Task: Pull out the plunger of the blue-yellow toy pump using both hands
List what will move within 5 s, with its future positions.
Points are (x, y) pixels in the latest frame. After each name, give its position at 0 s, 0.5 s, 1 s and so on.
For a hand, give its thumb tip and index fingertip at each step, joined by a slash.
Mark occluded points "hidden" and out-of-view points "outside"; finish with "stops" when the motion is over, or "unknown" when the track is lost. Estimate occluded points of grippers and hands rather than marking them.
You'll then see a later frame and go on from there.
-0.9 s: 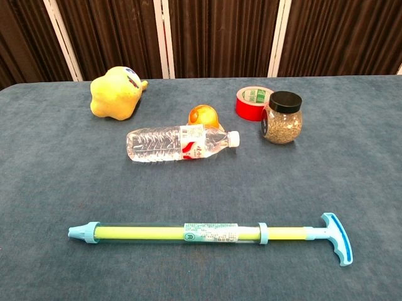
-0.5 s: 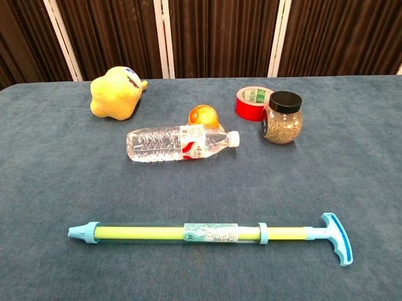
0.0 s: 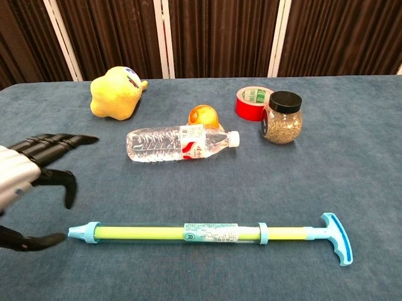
blue-yellow toy pump: (210, 234) (210, 234) (219, 230) (231, 231) (245, 240) (256, 252) (256, 253) (261, 254) (268, 256) (269, 250) (269, 235)
left robot hand: (64, 236)/(68, 207) (114, 252)/(126, 221) (126, 240)/(134, 216) (136, 239)/(143, 214) (145, 242)/(152, 218) (150, 249)/(158, 226) (150, 249)/(158, 225) (153, 252)/(157, 228) (153, 253)/(154, 230) (150, 248)/(149, 225) (145, 236)/(144, 214)
right robot hand: outside outside outside outside outside (379, 278)/(369, 231) (377, 288)/(370, 243) (387, 290)/(387, 253) outside outside outside

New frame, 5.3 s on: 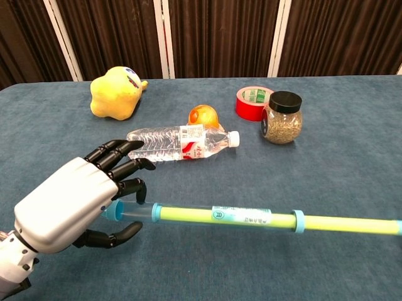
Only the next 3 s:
blue-yellow toy pump: (272, 219) (280, 192) (286, 174) (287, 166) (291, 163) (312, 205) (320, 231)
left robot hand: (141, 224)/(141, 203) (132, 210)/(131, 188) (121, 200)/(119, 177) (106, 197)/(106, 172) (94, 197)/(91, 173) (75, 184)/(80, 176) (84, 177)/(87, 180)

